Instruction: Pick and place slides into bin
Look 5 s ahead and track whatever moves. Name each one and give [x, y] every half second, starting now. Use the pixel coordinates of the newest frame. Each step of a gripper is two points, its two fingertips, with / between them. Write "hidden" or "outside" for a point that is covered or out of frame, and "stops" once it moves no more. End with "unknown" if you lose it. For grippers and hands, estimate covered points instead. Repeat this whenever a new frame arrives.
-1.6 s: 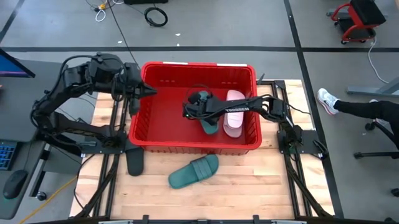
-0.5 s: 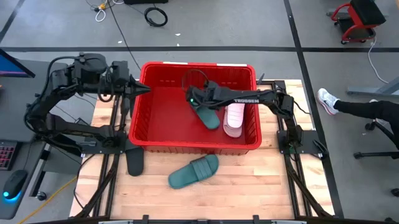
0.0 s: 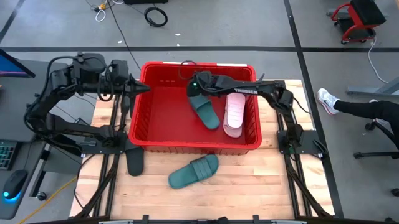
teal slide sandal: [193, 172] [193, 172] [193, 172] [193, 172] [193, 172] [193, 172] [193, 172] [192, 172] [189, 174] [186, 176] [182, 182]
left gripper: [150, 88]/[150, 89] [151, 91]/[151, 92] [152, 95]/[152, 96] [153, 98]/[153, 100] [149, 111]/[149, 113] [146, 130]/[145, 131] [148, 150]/[147, 151] [150, 158]/[149, 159] [151, 158]/[151, 160] [153, 159]/[152, 162] [156, 163]/[154, 166]
right gripper: [195, 96]/[198, 95] [194, 102]/[196, 100] [193, 107]/[195, 106] [192, 112]/[194, 111] [186, 164]/[188, 162] [217, 189]/[221, 185] [207, 179]/[213, 170] [201, 176]/[207, 166] [199, 177]/[203, 169] [195, 179]/[199, 173] [191, 184]/[193, 178]

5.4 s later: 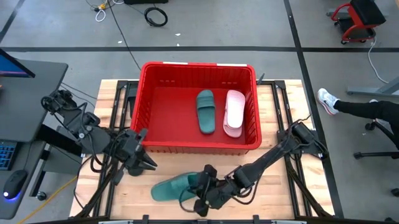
teal slide sandal: [180, 186] [178, 167] [171, 162] [173, 164] [170, 161] [160, 158] [170, 137] [183, 110] [185, 122] [192, 126] [199, 126]
left gripper: [158, 166]/[155, 170] [156, 157]/[153, 167] [162, 152]/[160, 164] [163, 154]/[160, 164] [158, 158]/[157, 162] [150, 153]/[148, 157] [160, 127]/[158, 131] [175, 97]/[173, 100] [179, 108]/[178, 110] [186, 112]/[185, 115] [195, 114]/[193, 116]
right gripper: [188, 189]/[189, 183] [187, 173]/[189, 168] [183, 167]/[185, 163] [183, 169]/[185, 165] [180, 167]/[185, 158] [192, 158]/[197, 139] [205, 140]/[211, 119] [212, 114]/[215, 105] [199, 98]/[201, 97] [193, 99]/[196, 99] [189, 104]/[193, 105]

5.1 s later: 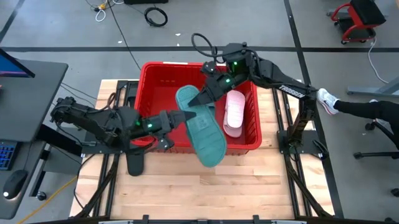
teal slide sandal: [201, 126] [203, 121] [201, 114] [207, 99] [206, 100] [202, 105] [204, 107] [207, 109] [208, 111] stops
left gripper: [196, 114]/[195, 116] [199, 109]/[198, 111] [195, 93]/[191, 104] [156, 81]/[162, 93] [132, 77]/[138, 87] [127, 77]/[130, 85] [127, 77]/[130, 85] [128, 78]/[130, 85] [129, 81]/[134, 88] [131, 83]/[137, 91] [133, 83]/[138, 91]
right gripper: [188, 105]/[193, 106] [186, 101]/[190, 102] [185, 95]/[188, 97] [193, 82]/[195, 84] [193, 85]/[195, 87] [192, 90]/[194, 92] [195, 91]/[197, 93] [199, 94]/[201, 96] [199, 96]/[201, 98] [201, 96]/[203, 98] [206, 91]/[209, 94]

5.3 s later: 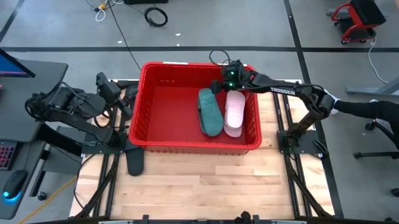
left gripper: [133, 83]/[138, 91] [134, 80]/[140, 87] [138, 80]/[143, 86] [143, 83]/[147, 89] [143, 85]/[148, 90] [128, 86]/[131, 91] [121, 86]/[123, 90] [126, 87]/[128, 92] [129, 90]/[131, 95] [132, 92]/[134, 97] [131, 94]/[134, 99]
right gripper: [209, 88]/[212, 91] [199, 107]/[201, 108] [197, 107]/[199, 108] [201, 109]/[203, 110] [204, 107]/[206, 108] [200, 100]/[202, 101] [201, 91]/[203, 93] [201, 89]/[203, 91] [201, 92]/[203, 94] [200, 95]/[202, 97] [200, 96]/[202, 97]

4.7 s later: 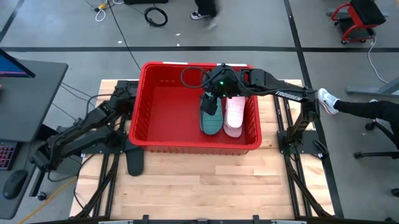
black slide sandal: [135, 101] [135, 101] [135, 101] [135, 101] [134, 101] [132, 96] [115, 75] [127, 74] [148, 79] [171, 88] [176, 96]
left gripper: [133, 93]/[135, 98] [131, 94]/[134, 99] [132, 94]/[135, 98] [132, 95]/[135, 98] [132, 96]/[135, 98] [130, 91]/[133, 93] [114, 71]/[117, 74] [127, 71]/[130, 73] [147, 76]/[150, 79] [171, 85]/[173, 88] [177, 92]/[179, 94]
right gripper: [200, 96]/[202, 98] [200, 96]/[202, 97] [200, 95]/[202, 96] [200, 96]/[202, 98] [200, 102]/[202, 103] [200, 103]/[202, 105] [200, 102]/[202, 103] [208, 98]/[209, 99] [217, 94]/[219, 95] [229, 99]/[231, 99] [236, 98]/[237, 98]

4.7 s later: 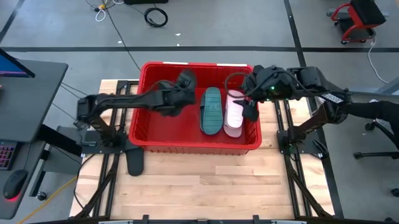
black slide sandal: [180, 92] [173, 99] [173, 100] [172, 105] stops
left gripper: [180, 89]/[182, 91] [175, 93]/[178, 95] [174, 94]/[177, 96] [175, 99]/[178, 101] [174, 100]/[179, 103] [176, 99]/[184, 104] [181, 98]/[189, 103] [177, 92]/[182, 99] [173, 88]/[175, 97] [166, 91]/[168, 100] [160, 93]/[161, 103]
right gripper: [233, 101]/[234, 101] [238, 96]/[239, 96] [239, 95]/[241, 95] [239, 95]/[241, 95] [239, 95]/[241, 95] [239, 96]/[241, 96] [237, 95]/[239, 95] [222, 98]/[225, 98] [211, 100]/[213, 100] stops

